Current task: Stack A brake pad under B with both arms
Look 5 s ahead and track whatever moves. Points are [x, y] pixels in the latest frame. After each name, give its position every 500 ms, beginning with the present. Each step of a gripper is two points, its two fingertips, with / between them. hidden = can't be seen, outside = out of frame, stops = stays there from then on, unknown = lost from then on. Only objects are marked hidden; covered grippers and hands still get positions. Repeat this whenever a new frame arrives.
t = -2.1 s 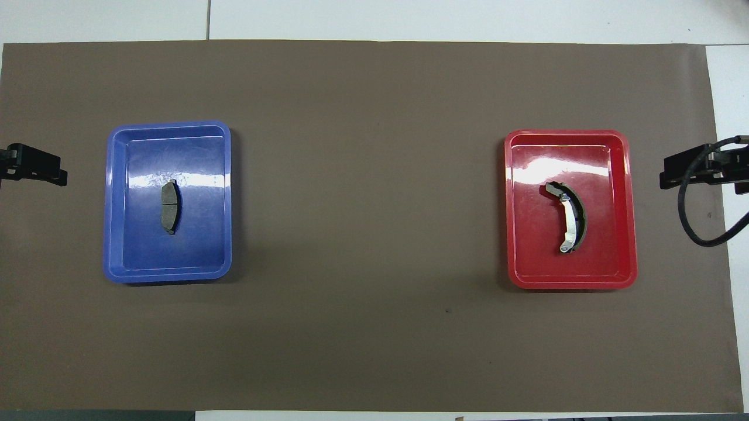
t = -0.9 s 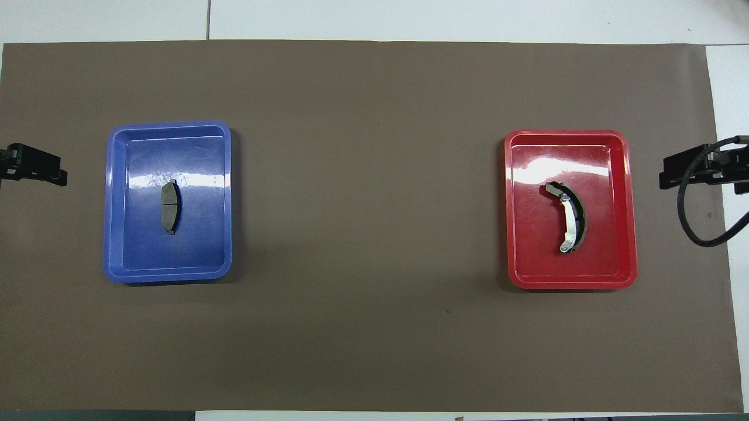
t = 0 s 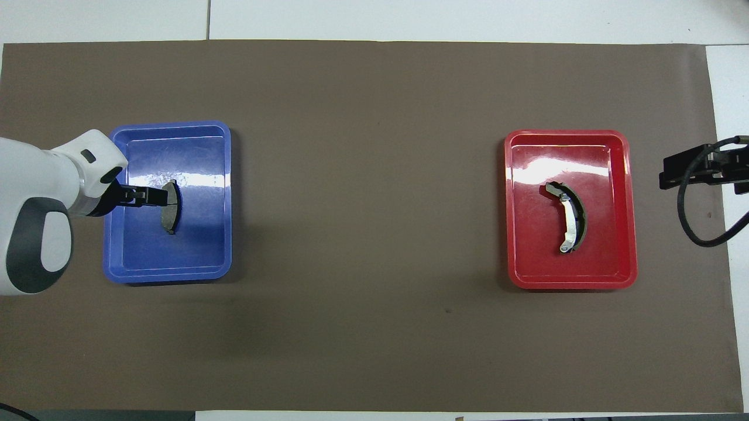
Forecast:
small grey brake pad: [170, 207] [170, 207] [170, 207] [232, 212] [301, 220] hidden [373, 214] stops
curved brake shoe: [568, 216] [568, 216] [568, 216] [568, 216] [568, 216] [568, 216] [569, 214] [562, 202] [504, 200] [429, 211] [385, 214]
robot's left gripper: [153, 193]/[106, 192] [184, 209]/[146, 209] [175, 205]/[158, 205] [221, 202]/[203, 202] [345, 216]/[328, 217] [383, 214]/[364, 213] [340, 198]/[296, 201] [177, 185]/[127, 191] [66, 175]/[5, 184] [48, 189]/outside [47, 189]/outside
robot's right gripper: [737, 185]/[666, 180] [704, 185]/[639, 181] [635, 199]/[584, 198] [601, 212]/[558, 213] [594, 218]/[553, 219] [590, 220]/[555, 222] [582, 223]/[564, 224] [584, 210]/[565, 209] [516, 207]/[495, 208] [440, 219]/[420, 218] [404, 216]/[385, 215]

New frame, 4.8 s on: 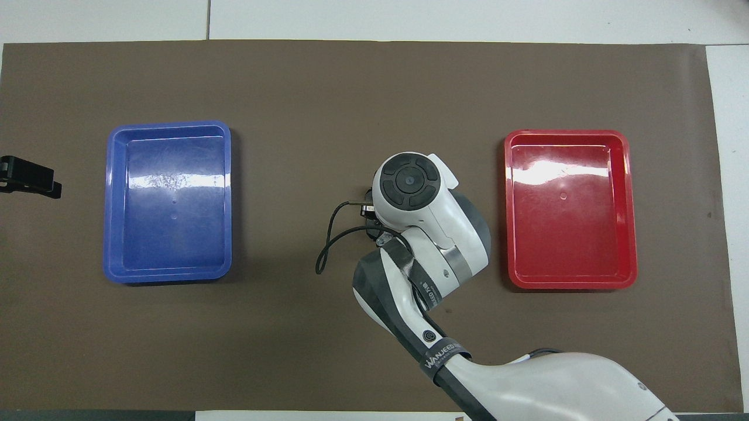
robot's right gripper: [409, 219]/[389, 217] [398, 221]/[379, 219] [395, 221]/[376, 220] [394, 220]/[375, 219] [395, 222]/[376, 221] [392, 223]/[374, 222] [395, 224]/[369, 223] [404, 216]/[363, 214] [496, 168]/[447, 162] [608, 186]/[551, 183] [682, 221]/[623, 216]

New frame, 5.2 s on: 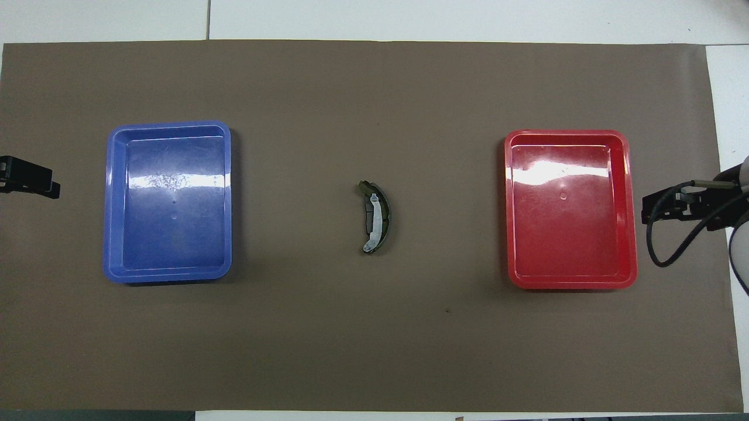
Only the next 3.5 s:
robot's right gripper: [708, 223]/[647, 217] [748, 207]/[677, 201] [740, 201]/[668, 196] [726, 201]/[654, 199] stops

